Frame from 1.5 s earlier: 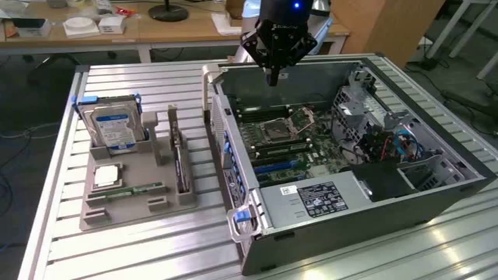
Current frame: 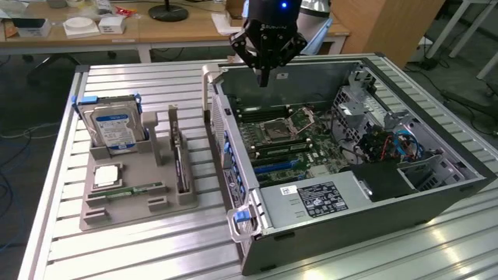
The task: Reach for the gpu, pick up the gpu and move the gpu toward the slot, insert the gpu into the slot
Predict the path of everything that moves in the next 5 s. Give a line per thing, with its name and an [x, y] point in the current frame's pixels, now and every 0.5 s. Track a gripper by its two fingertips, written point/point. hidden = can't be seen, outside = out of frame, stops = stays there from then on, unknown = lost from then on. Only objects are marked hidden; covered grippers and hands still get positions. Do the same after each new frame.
gripper: [260, 86]/[260, 86] [255, 86]/[255, 86] [248, 87]/[248, 87] [243, 87]/[243, 87] [238, 88]/[238, 88] [233, 88]/[233, 88] [229, 89]/[229, 89] [226, 89]/[226, 89] [223, 90]/[222, 90] [218, 90]/[218, 90] [214, 91]/[214, 91]

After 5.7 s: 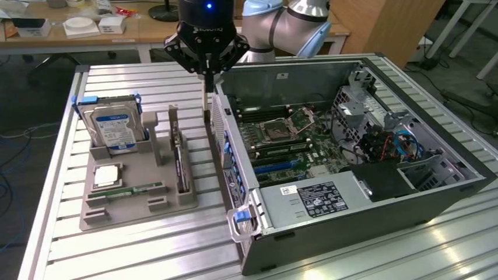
gripper: [208, 91]/[208, 91] [204, 92]/[204, 92] [200, 92]/[200, 92] [197, 93]/[197, 93] [193, 93]/[193, 93] [189, 94]/[189, 94] [186, 94]/[186, 94] [182, 95]/[182, 95] [179, 95]/[179, 95] [176, 96]/[176, 96] [172, 96]/[172, 96]

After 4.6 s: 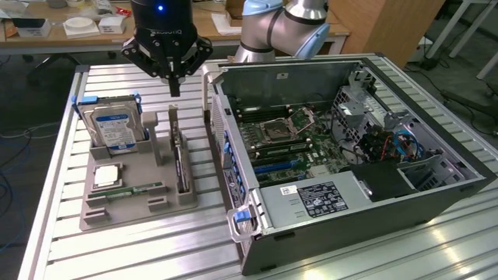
gripper: [175, 96]/[175, 96] [172, 96]/[172, 96] [168, 97]/[168, 97] [165, 97]/[165, 97] [164, 97]/[164, 97] [164, 97]/[164, 97] [164, 97]/[164, 97] [169, 97]/[159, 98] [175, 96]/[154, 98] [179, 95]/[149, 97] [179, 96]/[149, 98]

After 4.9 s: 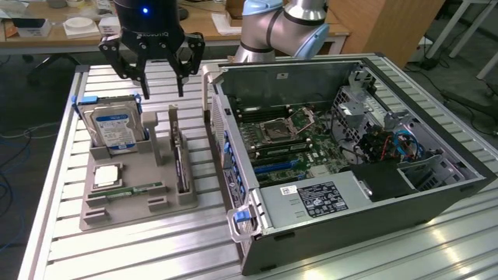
gripper: [179, 96]/[149, 98] [180, 98]/[150, 101] [180, 102]/[151, 105] [180, 103]/[151, 107] [180, 104]/[151, 108] [180, 105]/[151, 108] [181, 105]/[152, 108] [181, 105]/[152, 109] stops

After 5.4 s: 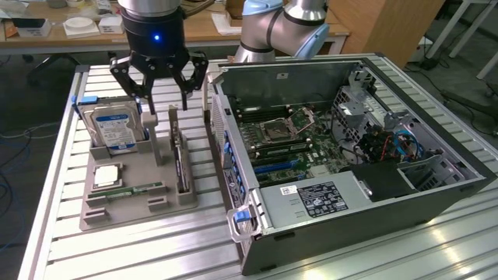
gripper: [183, 109]/[155, 113] [184, 110]/[155, 114] [184, 111]/[156, 115] [185, 112]/[157, 116] [185, 113]/[158, 117] [186, 114]/[158, 117] [187, 115]/[159, 119] [187, 119]/[160, 123] [188, 126]/[161, 131] [189, 130]/[162, 135] [189, 135]/[163, 140]

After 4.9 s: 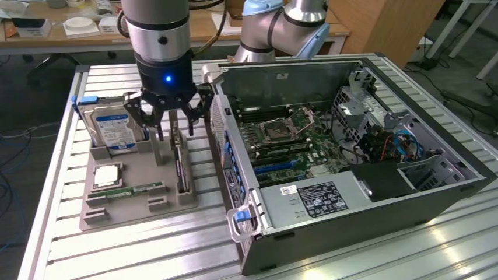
gripper: [189, 134]/[163, 139] [190, 139]/[163, 143] [190, 143]/[164, 147] [191, 146]/[165, 150] [191, 149]/[165, 153] [191, 152]/[166, 156] [192, 155]/[167, 159] [192, 156]/[167, 160] [191, 156]/[167, 160] stops

